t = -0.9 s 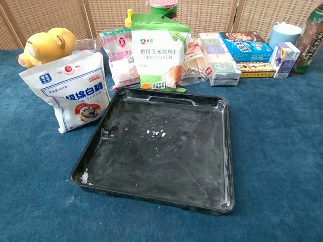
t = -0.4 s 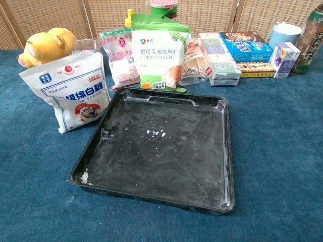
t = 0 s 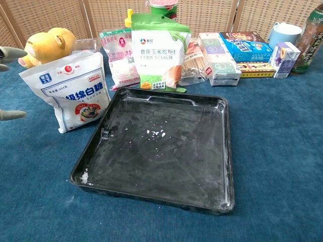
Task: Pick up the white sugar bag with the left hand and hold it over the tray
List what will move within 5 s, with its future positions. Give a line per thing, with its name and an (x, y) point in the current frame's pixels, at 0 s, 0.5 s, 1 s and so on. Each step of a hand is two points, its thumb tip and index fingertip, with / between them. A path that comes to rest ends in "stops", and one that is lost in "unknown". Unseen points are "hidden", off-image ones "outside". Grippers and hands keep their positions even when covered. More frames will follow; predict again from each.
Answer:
white sugar bag: (72, 91) (72, 91) (72, 91) (74, 92) (78, 89) (61, 75) (60, 74) (89, 81) (112, 85) (107, 76) (90, 86)
left five-fingered robot hand: (26, 114)/(27, 53) (56, 121)/(49, 68) (71, 125)/(63, 78) (81, 121)/(72, 83) (84, 113)/(77, 82) (62, 99)/(62, 67) (43, 83)/(61, 57) (67, 74)/(90, 57) (87, 66)/(113, 54) (84, 68)/(103, 49) (68, 84)/(74, 52)

